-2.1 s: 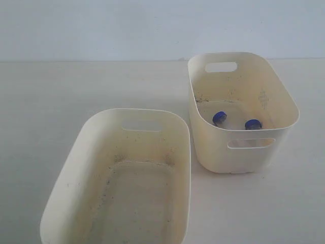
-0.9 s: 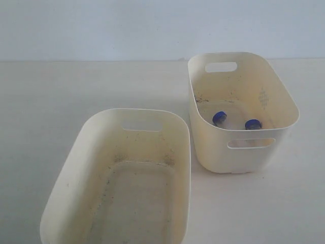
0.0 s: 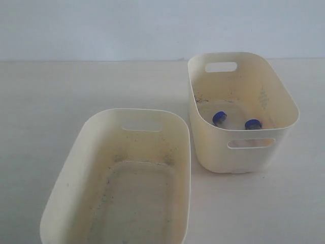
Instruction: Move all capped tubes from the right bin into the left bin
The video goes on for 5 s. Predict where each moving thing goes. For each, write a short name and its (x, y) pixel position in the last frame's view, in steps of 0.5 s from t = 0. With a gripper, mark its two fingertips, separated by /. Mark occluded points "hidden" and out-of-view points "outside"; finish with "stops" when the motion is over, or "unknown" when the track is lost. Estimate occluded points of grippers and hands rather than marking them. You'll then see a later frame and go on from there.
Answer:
clear tube with blue cap: (227, 130) (227, 130) (227, 130) (227, 130) (227, 130) (227, 130) (227, 130) (227, 130) (231, 130) (238, 115) (228, 73)
robot's right gripper: outside (280, 20)/(280, 20) (242, 33)/(242, 33) (225, 72)/(225, 72) (229, 102)/(229, 102) (227, 114)/(227, 114) (217, 122)/(235, 121) (215, 126)/(235, 124) (219, 132)/(237, 129) (221, 130)/(235, 127) (223, 65)/(239, 64)

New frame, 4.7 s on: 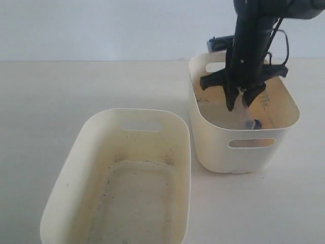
clear tube with blue cap: (242, 106) (219, 51) (178, 106) (138, 161) (105, 205) stops
robot's right gripper: (223, 106)/(238, 103) (198, 45)/(215, 47) (108, 130)/(129, 120) (115, 146)/(134, 136) (178, 77)/(178, 77) (238, 77)/(238, 77) (226, 107)/(226, 107) (228, 109)/(229, 109) (222, 113)/(223, 113) (221, 121)/(221, 121) (206, 130)/(234, 129)

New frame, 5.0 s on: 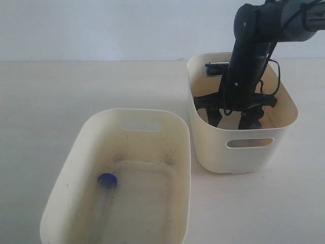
clear tube with orange cap: hidden (232, 129) (218, 91) (139, 138) (138, 136) (142, 162) (145, 189) (139, 206) (139, 206) (144, 202) (144, 202)
robot's right gripper: (206, 130)/(234, 129) (213, 123)/(227, 122) (192, 76)/(208, 75) (102, 125)/(121, 114) (99, 123)/(119, 112) (135, 109)/(135, 109) (208, 55)/(208, 55) (221, 94)/(221, 94) (225, 92)/(225, 92) (223, 107)/(223, 107) (221, 118)/(221, 118)

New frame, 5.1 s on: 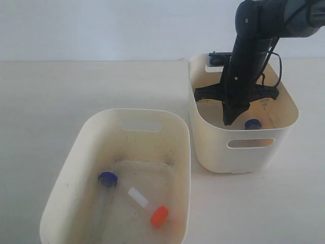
clear tube with orange cap: (144, 202) (141, 204) (141, 205) (143, 203) (145, 201) (144, 202) (143, 202) (143, 203) (139, 196) (135, 188) (133, 184)
clear tube with orange cap: hidden hidden hidden hidden hidden hidden hidden (209, 64) (177, 115) (138, 178) (114, 216)
robot's right gripper: (221, 118)/(221, 118) (214, 119)/(222, 119) (193, 120)/(232, 121) (187, 119)/(226, 123) (188, 136)/(226, 136) (198, 139)/(220, 137) (204, 140)/(218, 138) (191, 61)/(209, 61) (110, 92)/(135, 86) (143, 116)/(144, 116) (224, 62)/(224, 62)

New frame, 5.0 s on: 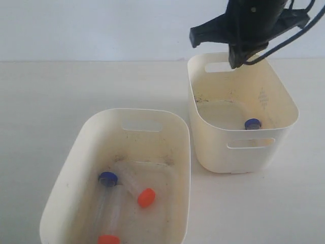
clear tube with blue cap: (254, 136) (254, 136) (254, 136) (254, 136) (254, 136) (254, 136) (254, 136) (262, 140) (264, 140) (265, 141) (266, 145)
cream plastic bin: (242, 112) (242, 112) (242, 112) (242, 112) (243, 112) (244, 112) (244, 112) (252, 112) (253, 112) (259, 114) (266, 116)
robot's right gripper: (224, 62)/(224, 62) (222, 64)/(222, 64) (222, 90)/(223, 90) (225, 100)/(226, 100) (225, 112)/(225, 112) (229, 118)/(229, 118) (235, 117)/(235, 117) (230, 132)/(256, 126) (234, 129)/(266, 121) (236, 142)/(270, 137) (254, 154)/(270, 151)

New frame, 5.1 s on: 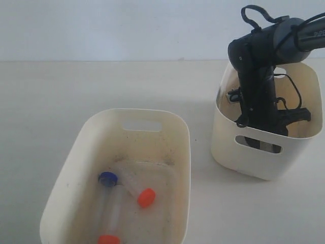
clear tube with orange cap: (133, 184) (133, 184) (133, 184) (133, 184) (134, 180) (140, 165) stops
clear tube with orange cap: (114, 216) (114, 216) (114, 216) (114, 216) (113, 217) (111, 222) stops
clear tube with blue cap: (266, 145) (263, 119) (249, 99) (188, 109) (141, 135) (151, 227) (163, 225) stops
robot's right gripper: (253, 154)/(269, 152) (247, 144)/(263, 140) (246, 88)/(264, 85) (164, 64)/(182, 65) (119, 146)/(146, 122) (150, 126)/(152, 125) (149, 119)/(151, 117) outside outside outside outside

